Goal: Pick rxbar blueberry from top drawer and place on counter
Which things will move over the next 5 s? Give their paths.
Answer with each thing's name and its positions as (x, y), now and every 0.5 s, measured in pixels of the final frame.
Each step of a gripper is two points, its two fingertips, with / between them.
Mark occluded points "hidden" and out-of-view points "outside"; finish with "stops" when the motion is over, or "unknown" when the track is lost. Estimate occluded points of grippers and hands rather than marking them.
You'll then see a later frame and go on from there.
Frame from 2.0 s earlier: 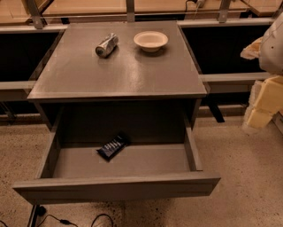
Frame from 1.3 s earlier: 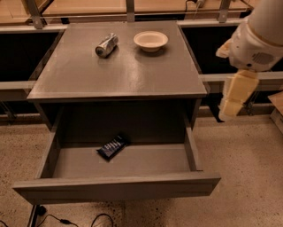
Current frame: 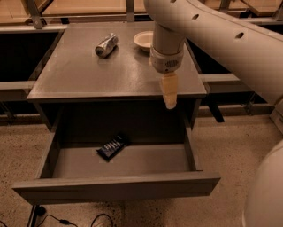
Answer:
robot gripper with tan fingers: (171, 108)/(152, 61) (144, 109)/(115, 65) (121, 115)/(84, 74) (112, 125)/(70, 89) (105, 131)/(58, 98) (106, 133)/(54, 100) (111, 137)/(63, 107) (114, 143)/(72, 114) (117, 148)/(78, 119) (119, 150)/(82, 121) (116, 152)/(79, 123)

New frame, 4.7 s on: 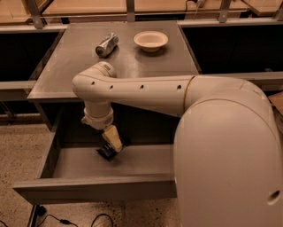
robot gripper with tan fingers: (119, 150)/(82, 121) (114, 153)/(78, 124) (111, 156)/(74, 128) (112, 159)/(75, 131) (118, 161)/(82, 131) (124, 162)/(89, 130) (127, 164)/(92, 132) (127, 166)/(93, 135) (126, 167)/(92, 137) (124, 166)/(94, 139) (122, 165)/(96, 142)

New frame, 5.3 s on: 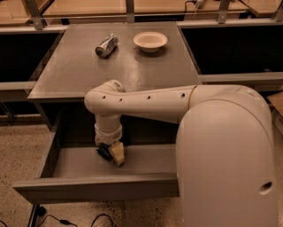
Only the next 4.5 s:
dark blue rxbar snack bar: (113, 147) (116, 147) (118, 142) (116, 135) (114, 124) (115, 105) (116, 86) (129, 73) (142, 67) (142, 76)
robot gripper with tan fingers: (120, 165)/(97, 144) (114, 158)/(103, 147) (116, 154)/(105, 142) (114, 148)/(103, 134) (111, 138)/(100, 123) (111, 121)/(100, 105) (111, 103)/(100, 86) (123, 89)/(113, 72) (135, 81)/(129, 63) (146, 93)/(133, 48)

